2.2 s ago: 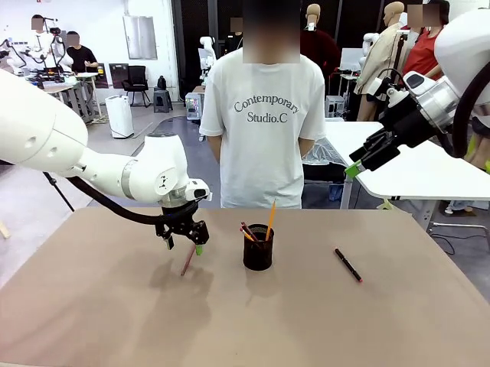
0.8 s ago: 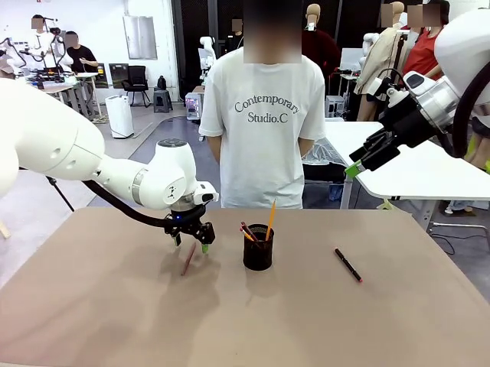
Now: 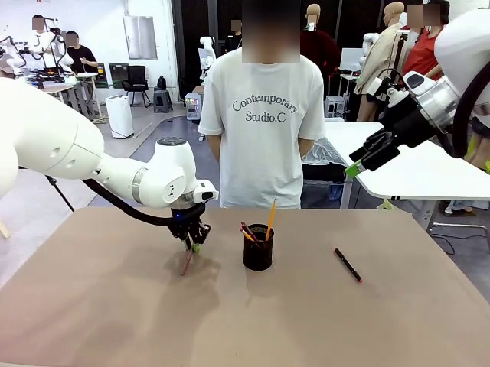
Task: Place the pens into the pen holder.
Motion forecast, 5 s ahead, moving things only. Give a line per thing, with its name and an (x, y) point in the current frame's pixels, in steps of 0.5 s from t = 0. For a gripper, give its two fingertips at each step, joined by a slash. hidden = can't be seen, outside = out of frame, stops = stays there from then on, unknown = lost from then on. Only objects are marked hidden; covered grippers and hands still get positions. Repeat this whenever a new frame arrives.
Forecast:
dark pink pen: (188, 259) (185, 260) (199, 242) (207, 213) (202, 210) (200, 210) (216, 197) (233, 183) (249, 192) (259, 205) (261, 233)
robot's left gripper: (197, 251)/(189, 249) (194, 251)/(191, 250) (213, 233)/(211, 233) (220, 196)/(218, 195) (215, 195)/(215, 193) (206, 200)/(207, 197) (211, 178)/(211, 175) (235, 171)/(235, 168) (253, 177)/(253, 175) (262, 196)/(262, 193) (262, 203)/(264, 194)

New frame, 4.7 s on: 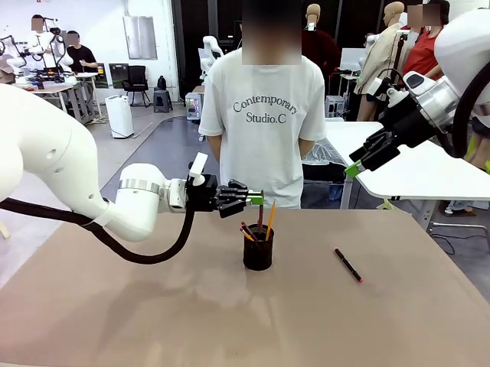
dark pink pen: (261, 212) (261, 247) stops
long orange pencil: (269, 230) (261, 230) stops
robot's left gripper: (263, 200)/(263, 198) (260, 203)/(263, 190) (252, 208)/(258, 187) (249, 208)/(256, 188) (218, 216)/(227, 200) (166, 215)/(171, 199) (154, 204)/(154, 184) stops

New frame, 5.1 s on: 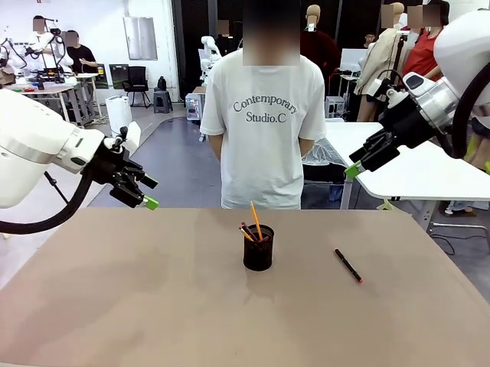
robot's right gripper: (352, 160)/(347, 173) (352, 160)/(347, 173) (354, 166)/(345, 178) (370, 186)/(353, 201) (380, 203)/(361, 221) (378, 212)/(357, 228) (378, 217)/(356, 232) (368, 233)/(341, 241) (360, 247)/(333, 254) (360, 253)/(333, 259) (354, 257)/(335, 261)

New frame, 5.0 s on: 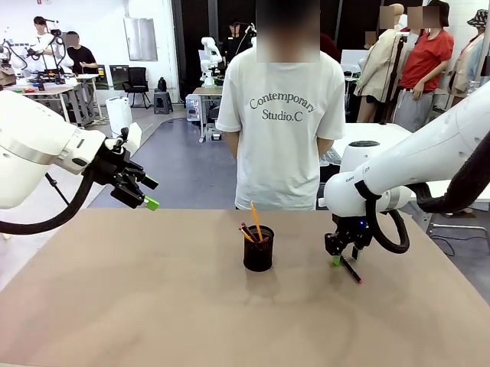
black pen with red ends: (348, 265) (351, 266) (337, 253) (322, 215) (324, 182) (326, 174) (318, 177) (289, 191) (270, 202) (264, 208) (261, 223)
robot's right gripper: (354, 257)/(335, 261) (346, 259)/(340, 260) (332, 251)/(329, 252) (313, 207)/(311, 207) (323, 165)/(323, 166) (323, 165)/(323, 166) (318, 166)/(318, 167) (283, 182)/(284, 184) (264, 194)/(265, 196) (259, 200)/(260, 202) (259, 202)/(260, 206)

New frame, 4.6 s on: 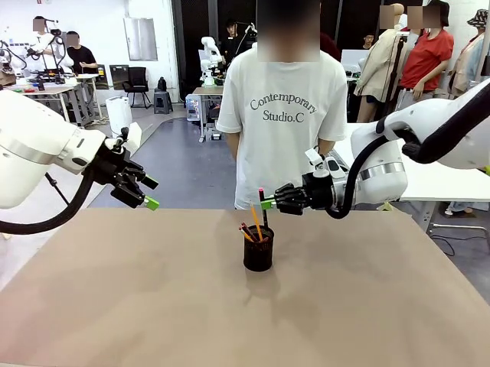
black pen with red ends: (263, 209) (260, 226) (258, 240) stops
robot's right gripper: (259, 202)/(260, 204) (259, 201)/(261, 207) (261, 197)/(265, 210) (263, 195)/(267, 210) (266, 191)/(269, 204) (288, 178)/(293, 190) (315, 158)/(320, 172) (337, 152)/(341, 166) (349, 159)/(355, 173) stops

